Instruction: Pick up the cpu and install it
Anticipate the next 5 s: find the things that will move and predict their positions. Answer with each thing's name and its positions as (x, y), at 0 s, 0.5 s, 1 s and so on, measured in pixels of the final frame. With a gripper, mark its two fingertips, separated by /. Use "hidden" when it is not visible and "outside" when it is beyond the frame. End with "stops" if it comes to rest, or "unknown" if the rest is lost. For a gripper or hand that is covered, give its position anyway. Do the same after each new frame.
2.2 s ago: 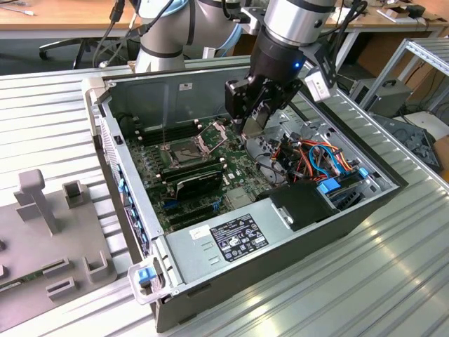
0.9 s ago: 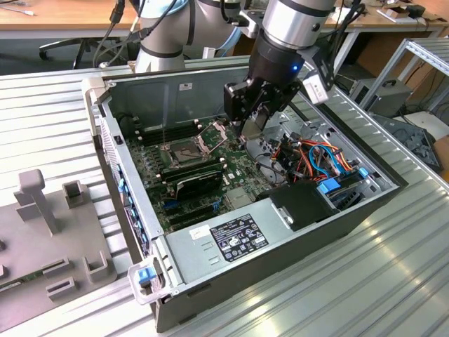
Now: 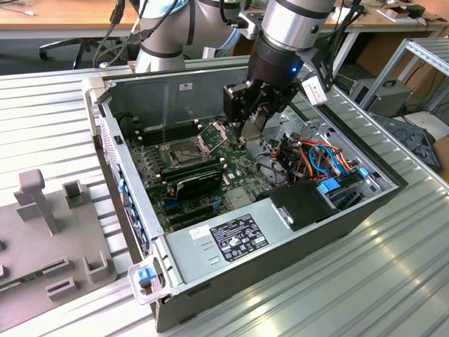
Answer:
square silver CPU chip: (250, 131) (250, 132) (249, 134) (248, 135) (248, 136) (246, 136) (244, 137) (243, 137) (241, 136) stops
gripper: (256, 129)/(236, 134) (256, 129)/(236, 135) (255, 131)/(235, 136) (254, 132)/(235, 137) (253, 133)/(234, 139) (252, 134)/(232, 139) (250, 134)/(230, 139) (248, 134)/(229, 139) (247, 133)/(228, 138) (245, 132)/(226, 137) (243, 131)/(224, 136)

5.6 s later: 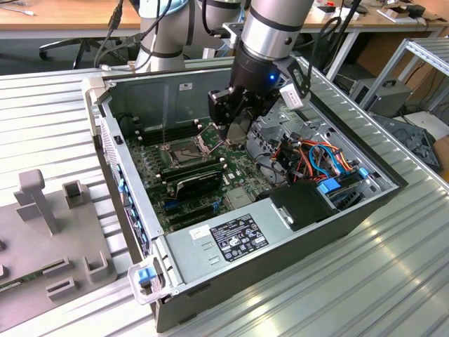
square silver CPU chip: (236, 134) (235, 134) (234, 134) (233, 134) (233, 134) (232, 134) (231, 134) (230, 134) stops

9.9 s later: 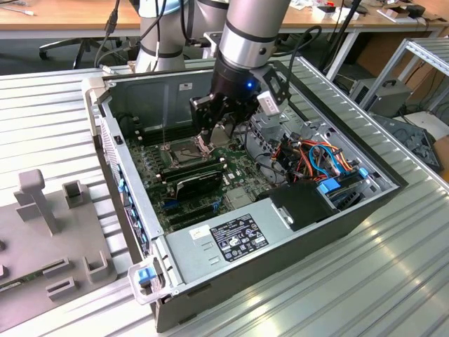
square silver CPU chip: (220, 137) (219, 137) (218, 137) (217, 136) (215, 135) (213, 134) (212, 133) (211, 132) (210, 132) stops
gripper: (226, 135)/(207, 140) (226, 135)/(207, 140) (225, 135)/(206, 140) (224, 135)/(205, 140) (222, 135)/(203, 140) (220, 133)/(201, 138) (218, 131)/(199, 136) (218, 130)/(199, 134) stops

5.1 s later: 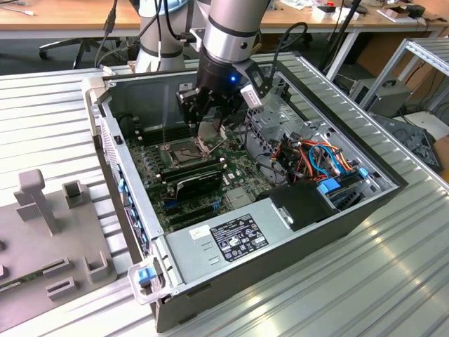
square silver CPU chip: (207, 131) (207, 130) (206, 130) (205, 130) (204, 131) (201, 133) (199, 134) (197, 134) stops
gripper: (214, 129)/(195, 133) (214, 128)/(195, 133) (214, 128)/(195, 133) (213, 129)/(194, 133) (210, 130)/(191, 134) (209, 132)/(190, 136) (206, 132)/(187, 136) (206, 134)/(186, 137) (204, 132)/(185, 135) stops

